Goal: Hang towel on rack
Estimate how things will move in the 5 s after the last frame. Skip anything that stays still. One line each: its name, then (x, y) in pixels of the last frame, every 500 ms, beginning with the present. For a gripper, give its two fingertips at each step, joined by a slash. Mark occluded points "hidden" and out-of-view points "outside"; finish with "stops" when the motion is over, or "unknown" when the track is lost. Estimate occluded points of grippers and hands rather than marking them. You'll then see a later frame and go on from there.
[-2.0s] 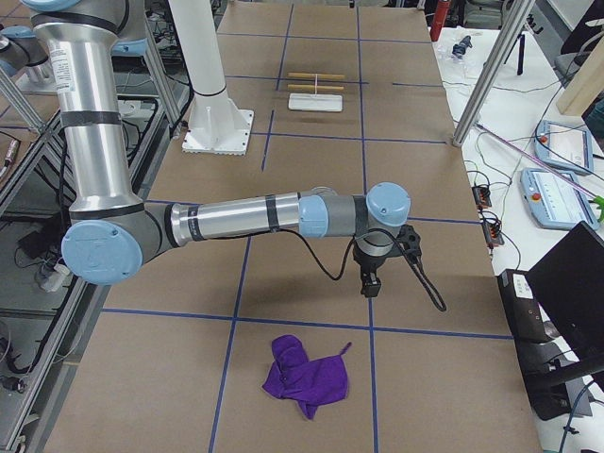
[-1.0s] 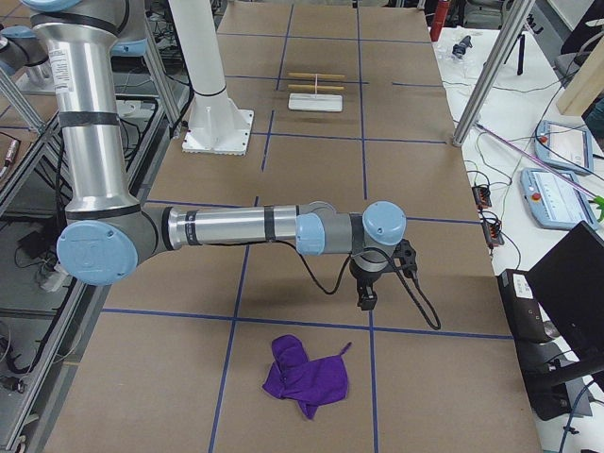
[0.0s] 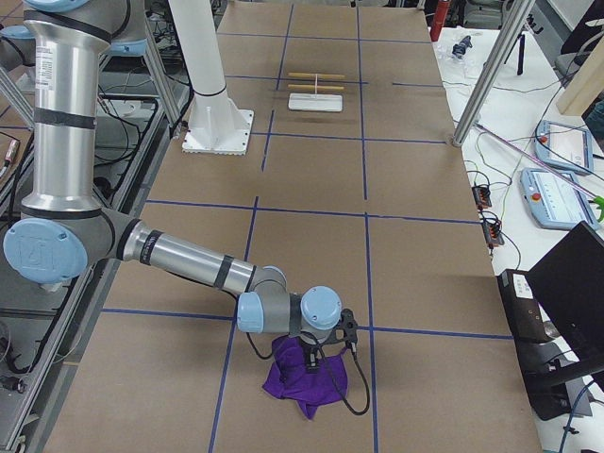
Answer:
purple towel: (308, 377) (308, 377) (308, 377) (308, 377) (309, 378) (330, 332) (351, 252) (346, 175) (334, 138) (326, 122) (326, 122)
robot's left gripper: (358, 0)/(351, 7) outside/(352, 6) outside/(352, 5) outside/(352, 4) outside/(353, 4) (364, 1)/(356, 8) (370, 14)/(366, 17) (363, 47)/(365, 47) (348, 72)/(357, 71) (335, 87)/(346, 85) (332, 91)/(343, 91)
robot's right gripper: (304, 331)/(307, 362) (281, 344)/(283, 373) (270, 354)/(271, 380) (265, 367)/(265, 377) (282, 355)/(282, 355) (328, 293)/(328, 293) (347, 204)/(347, 204) (346, 129)/(346, 129) (332, 92)/(332, 93) (324, 80)/(324, 80) (323, 79)/(323, 79)

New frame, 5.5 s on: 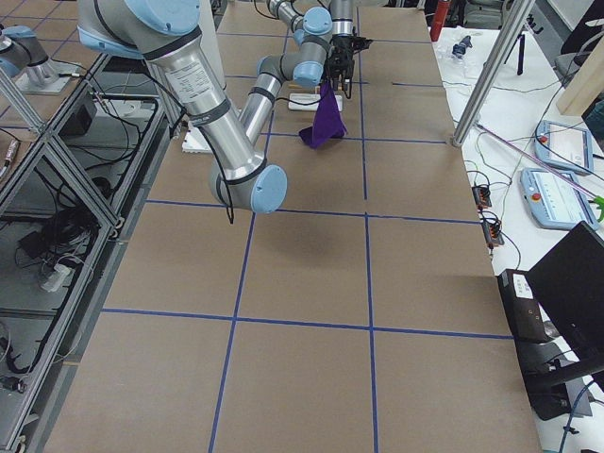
purple towel: (326, 122) (326, 122) (326, 122) (326, 123) (326, 120) (328, 109) (330, 98) (330, 84) (330, 79) (331, 82) (331, 86)
robot's left gripper: (332, 93)/(341, 94) (329, 97)/(337, 97) (328, 99)/(332, 99) (330, 99)/(330, 99) (330, 100)/(330, 100) (330, 99)/(330, 99) (329, 73)/(329, 73) (328, 58)/(328, 58) (326, 54)/(326, 55) (327, 57)/(326, 58) (328, 55)/(323, 59)
robot's right gripper: (324, 80)/(324, 81) (326, 81)/(326, 81) (327, 82)/(327, 83) (327, 81)/(326, 84) (325, 71)/(320, 90) (314, 74)/(308, 97) (315, 93)/(309, 117) (319, 108)/(314, 133) (320, 109)/(316, 134) (321, 111)/(316, 135) (323, 123)/(319, 148)

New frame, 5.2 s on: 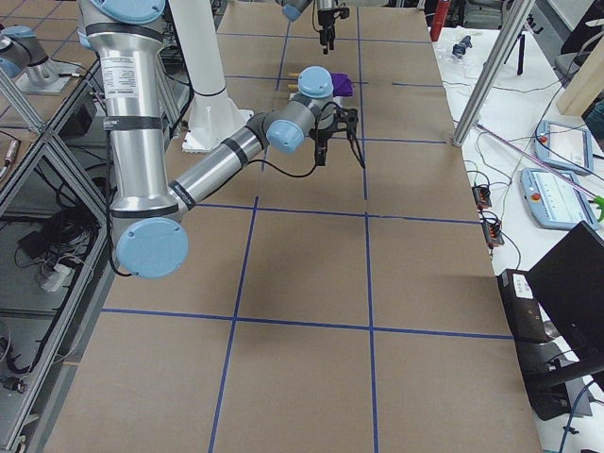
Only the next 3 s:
robot's left gripper: (329, 51)/(324, 55) (348, 26)/(340, 33) outside/(348, 1) outside/(335, 1) outside/(336, 0) stops
robot's right gripper: (324, 138)/(322, 163) (335, 201)/(338, 227) (334, 258)/(342, 289) (328, 273)/(335, 306) (324, 276)/(331, 309) stops

